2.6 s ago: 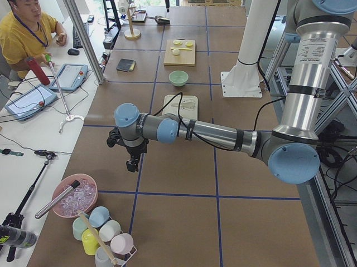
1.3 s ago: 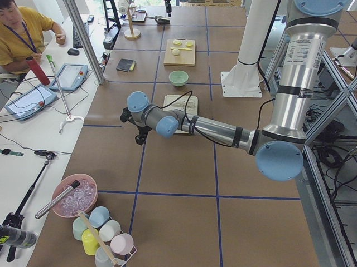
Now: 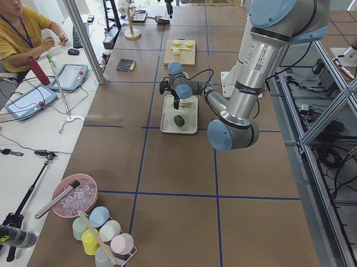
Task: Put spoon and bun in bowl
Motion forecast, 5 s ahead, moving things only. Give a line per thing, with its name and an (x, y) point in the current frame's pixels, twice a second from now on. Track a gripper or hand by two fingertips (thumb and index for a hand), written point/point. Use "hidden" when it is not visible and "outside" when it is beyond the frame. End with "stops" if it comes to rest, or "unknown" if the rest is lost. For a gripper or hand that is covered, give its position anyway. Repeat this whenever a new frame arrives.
white spoon: (184, 108) (184, 108) (179, 97) (173, 83) (170, 76) (171, 75) hidden hidden hidden hidden hidden
human hand on the left: (51, 39)/(54, 42) (62, 40)/(66, 43) (64, 41)/(68, 43) (64, 41)/(69, 42) (65, 40)/(70, 41) (66, 39)/(72, 40) (66, 39)/(72, 40) (66, 39)/(70, 41) stops
human hand on the right: (61, 40)/(60, 45) (61, 39)/(66, 43) (62, 38)/(67, 42) (63, 38)/(68, 42) (63, 38)/(69, 42) (63, 38)/(71, 40) (63, 38)/(70, 40) stops
robot's left gripper: (177, 109)/(179, 99) (178, 109)/(179, 101) (179, 106)/(179, 104) (174, 90)/(174, 88) (169, 74)/(169, 72) (172, 75)/(172, 73) (168, 77)/(169, 69) (163, 82)/(164, 72) stops
robot's right gripper: (172, 19)/(170, 16) (172, 20)/(170, 16) (172, 20)/(170, 16) (171, 21)/(170, 17) (172, 27)/(170, 23) (172, 32)/(171, 29) (176, 41)/(175, 37) (177, 52)/(177, 47) (174, 55)/(175, 49) stops

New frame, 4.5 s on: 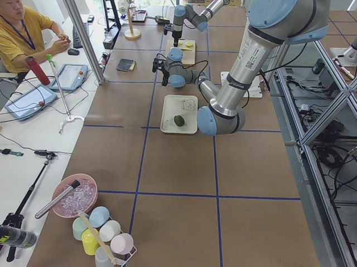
white round bun: hidden hidden hidden (176, 66) hidden hidden hidden hidden (180, 78) stops
robot's left gripper: (163, 85)/(165, 75) (163, 83)/(165, 73) (156, 79)/(158, 68) (148, 85)/(151, 73) (147, 86)/(151, 74) (148, 93)/(151, 81) (143, 123)/(151, 110) (128, 159)/(141, 146) (142, 182)/(150, 165) (147, 183)/(156, 166) (145, 180)/(154, 163)
robot's right gripper: (175, 54)/(175, 50) (175, 52)/(175, 51) (171, 55)/(172, 54) (173, 66)/(173, 65) (177, 72)/(177, 71) (173, 68)/(177, 64) (167, 41)/(169, 36) (169, 18)/(169, 12) (175, 10)/(175, 4) (179, 11)/(179, 7) (180, 10)/(179, 6)

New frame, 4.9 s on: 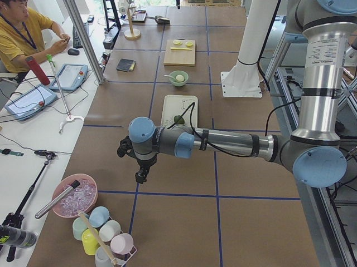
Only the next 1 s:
robot's left gripper: (144, 180)/(154, 163) (145, 181)/(154, 164) (150, 185)/(157, 167)

